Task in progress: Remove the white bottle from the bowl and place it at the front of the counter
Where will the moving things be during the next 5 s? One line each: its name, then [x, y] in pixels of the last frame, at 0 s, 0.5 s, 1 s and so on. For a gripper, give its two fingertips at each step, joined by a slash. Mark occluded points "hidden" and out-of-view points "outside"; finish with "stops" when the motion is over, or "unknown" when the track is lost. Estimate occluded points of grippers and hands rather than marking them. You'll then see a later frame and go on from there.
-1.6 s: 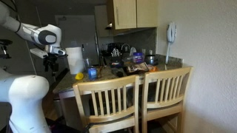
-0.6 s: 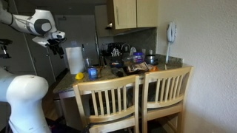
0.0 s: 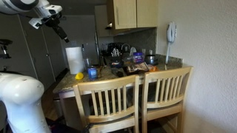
gripper: [69, 41]/[64, 38] [70, 37]/[66, 32] [93, 35]/[92, 30] [98, 51]/[99, 47] [99, 46]/[101, 41] [109, 44]/[111, 39] [110, 47]/[112, 43] [112, 49]/[115, 44] [113, 53]/[117, 49] [112, 57]/[116, 53] [111, 60]/[115, 56]

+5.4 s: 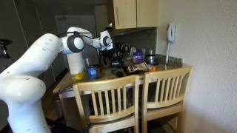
white bottle with orange label: [116, 64] [116, 64] [116, 64] [116, 64] [116, 64] [116, 64] [115, 56] [112, 45] [104, 41] [103, 49] [105, 60]
gripper: [113, 60]/[118, 56] [114, 61]/[118, 57] [114, 63]/[118, 59] [114, 66]/[119, 63] [114, 67]/[118, 63] [115, 66]/[117, 64] [116, 60]/[119, 58] [112, 45]/[115, 42] [104, 41]/[107, 39] [102, 51]/[104, 49] [105, 59]/[108, 58]

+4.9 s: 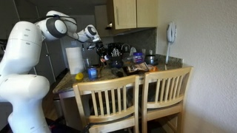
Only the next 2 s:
white bottle with orange label: [105, 59] [104, 65] [93, 72] [92, 73] [90, 75]
blue can: [92, 74] [92, 74] [81, 75] [79, 76] [76, 77]
gripper: [105, 59]/[108, 57] [103, 65]/[106, 63] [91, 70]/[96, 68] [85, 72]/[93, 68] [85, 67]/[94, 63]

